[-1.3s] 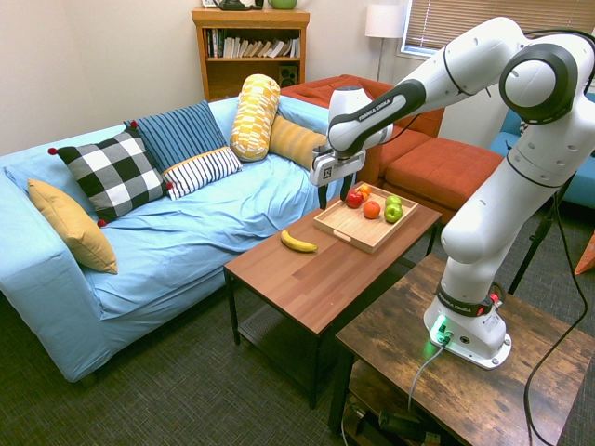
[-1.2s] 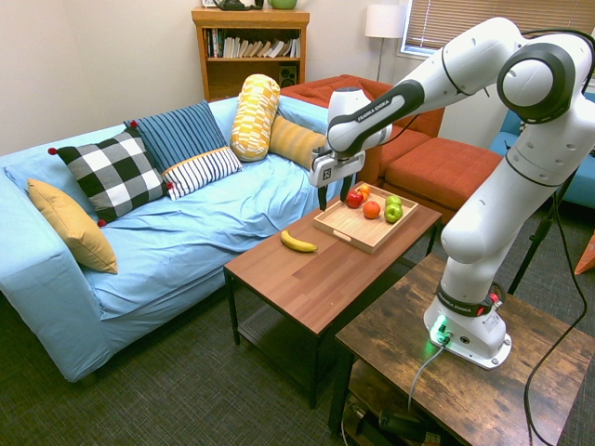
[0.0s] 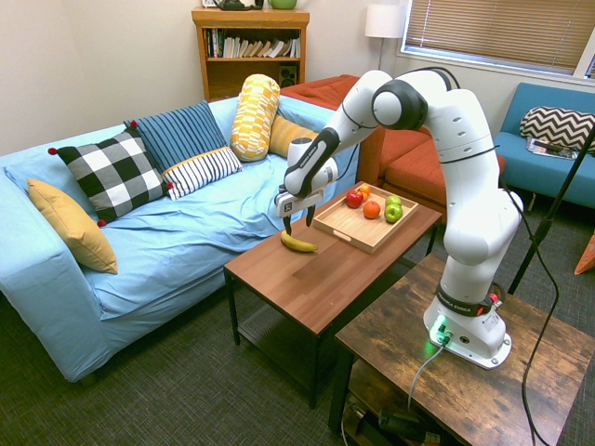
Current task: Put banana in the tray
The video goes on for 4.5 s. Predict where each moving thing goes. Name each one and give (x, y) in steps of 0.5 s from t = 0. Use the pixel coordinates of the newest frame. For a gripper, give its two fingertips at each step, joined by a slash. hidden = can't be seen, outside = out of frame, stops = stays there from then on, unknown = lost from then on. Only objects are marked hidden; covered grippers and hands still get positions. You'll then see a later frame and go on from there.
yellow banana: (297, 243) (297, 243) (297, 243) (299, 238) (301, 230) (310, 220) (343, 204) (351, 210) (355, 220) (359, 230)
robot gripper: (289, 234)/(309, 226) (285, 245)/(305, 236) (284, 249)/(303, 240) (286, 244)/(302, 236) (289, 234)/(301, 227) (299, 222)/(307, 217) (333, 205)/(341, 200) (341, 211)/(350, 206) (346, 221)/(354, 216) (350, 230)/(358, 225)

